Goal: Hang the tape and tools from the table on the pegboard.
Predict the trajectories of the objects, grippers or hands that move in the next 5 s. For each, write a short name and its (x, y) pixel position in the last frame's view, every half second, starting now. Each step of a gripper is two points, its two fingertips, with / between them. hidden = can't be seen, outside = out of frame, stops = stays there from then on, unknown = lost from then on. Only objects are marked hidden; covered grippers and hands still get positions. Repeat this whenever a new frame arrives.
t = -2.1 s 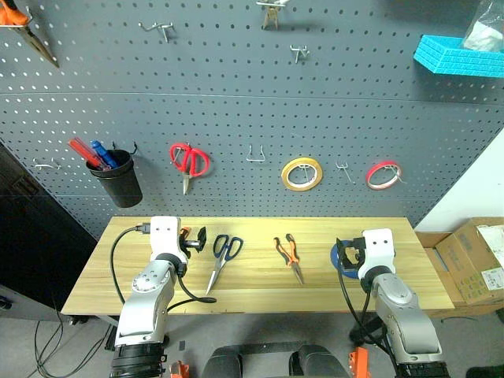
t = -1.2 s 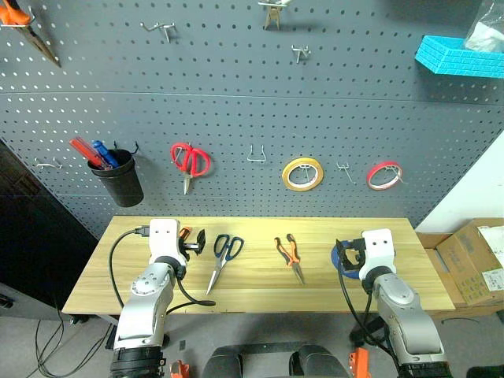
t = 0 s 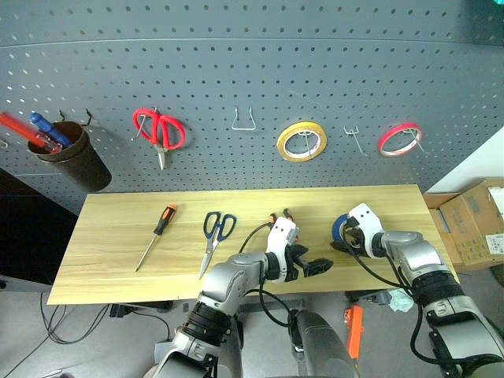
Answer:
blue tape roll: (350, 232) (364, 225) (380, 217) (353, 177) (335, 173) (332, 171) (334, 165) (345, 161) (348, 159) (351, 157) (355, 159)
orange and black pliers: (287, 234) (287, 239) (288, 245) (281, 250) (279, 251) (281, 248) (284, 244) (289, 241) (290, 240) (291, 239) (282, 178)
blue-handled scissors: (215, 239) (215, 243) (214, 248) (214, 259) (211, 262) (213, 257) (216, 250) (218, 245) (219, 244) stops
black and orange screwdriver: (158, 234) (160, 238) (162, 243) (159, 256) (157, 259) (159, 254) (163, 247) (165, 242) (165, 240) stops
left gripper: (308, 249)/(333, 263) (303, 235)/(324, 247) (297, 219)/(314, 229) (290, 204)/(306, 211) (292, 202)/(310, 208) (274, 220)/(294, 226) (252, 244)/(275, 249) (237, 259)/(262, 263) (236, 262)/(261, 266) (235, 265)/(261, 269) (231, 223)/(251, 226)
right gripper: (331, 243)/(349, 230) (343, 239)/(355, 230) (356, 236)/(363, 230) (332, 199)/(339, 191) (321, 195)/(328, 187) (306, 216)/(317, 205) (291, 238)/(309, 227) (283, 249)/(303, 237) (286, 247)/(300, 238) (288, 245)/(298, 239) (280, 192)/(293, 182)

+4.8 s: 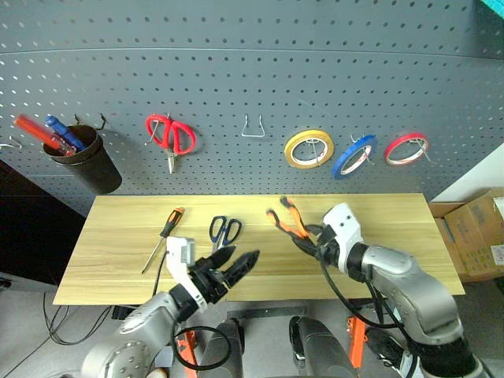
blue tape roll: (354, 157) (356, 162) (362, 166) (362, 166) (362, 166) (357, 164) (353, 161) (350, 159) (353, 160) (354, 164) (348, 168)
orange and black pliers: (293, 224) (265, 108) (261, 95) (269, 119) (270, 122) (264, 121) (259, 120) (255, 118) (258, 117) (260, 123) (258, 128)
blue-handled scissors: (220, 241) (224, 242) (228, 241) (229, 241) (229, 242) (226, 242) (224, 242) (224, 242) (202, 231) (191, 187) (176, 161)
black and orange screwdriver: (165, 237) hidden hidden hidden (176, 235) (173, 235) (171, 235) (168, 236) (169, 235) hidden (171, 239)
left gripper: (235, 246)/(259, 251) (225, 189)/(238, 188) (221, 172)/(230, 169) (220, 174)/(229, 171) (190, 192)/(220, 196) (191, 234)/(220, 240) (201, 259)/(220, 265) (208, 258)/(218, 261) (189, 251)/(195, 253) (176, 210)/(184, 212) (161, 191)/(169, 192)
right gripper: (293, 238)/(304, 227) (260, 124)/(277, 114) (253, 108)/(270, 102) (257, 129)/(277, 126) (266, 186)/(297, 170) (278, 245)/(293, 215) (283, 278)/(284, 239) (279, 269)/(282, 231) (270, 229)/(290, 198) (267, 200)/(295, 176) (272, 195)/(300, 173)

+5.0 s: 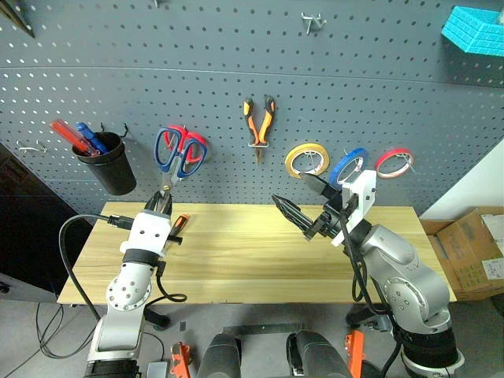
blue tape roll: (348, 168) (347, 170) (348, 171) (344, 170) (352, 161) (361, 151) (356, 142) (355, 142) (357, 159) (358, 173) (361, 175)
orange and black pliers: (258, 128) (259, 131) (260, 132) (257, 132) (258, 120) (258, 103) (249, 93) (248, 94) (266, 114) (274, 133) (275, 137)
blue-handled scissors: (176, 161) (176, 161) (183, 163) (185, 159) (182, 148) (174, 135) (162, 130) (161, 130) (186, 142) (202, 156) (206, 156)
black and orange screwdriver: (171, 239) (172, 241) (173, 241) (171, 242) (169, 235) (164, 227) (163, 227) (164, 228) (164, 154) (102, 94) (122, 98)
left gripper: (161, 191)/(169, 192) (164, 189)/(171, 191) (173, 192)/(179, 194) (153, 194)/(187, 198) (144, 207)/(180, 211) (154, 218)/(182, 221) (164, 211)/(175, 214) (165, 213)/(176, 216) (160, 142)/(172, 145) (96, 80)/(109, 81) (115, 84)/(128, 84)
right gripper: (272, 195)/(300, 173) (276, 192)/(304, 172) (278, 192)/(307, 172) (279, 199)/(309, 178) (246, 206)/(274, 183) (215, 213)/(239, 189) (220, 217)/(246, 193) (216, 211)/(240, 186) (220, 131)/(246, 120) (209, 104)/(239, 93) (217, 99)/(250, 88)

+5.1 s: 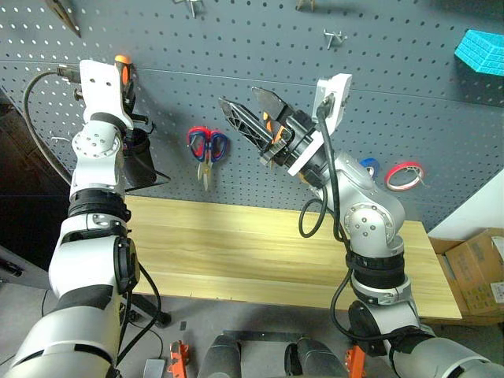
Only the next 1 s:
black and orange screwdriver: (126, 98) (136, 129) hidden
left gripper: (119, 85)/(132, 85) (127, 113)/(145, 113) (149, 102)/(191, 116)
right gripper: (219, 98)/(252, 87) (220, 100)/(253, 89) (256, 155)/(291, 132)

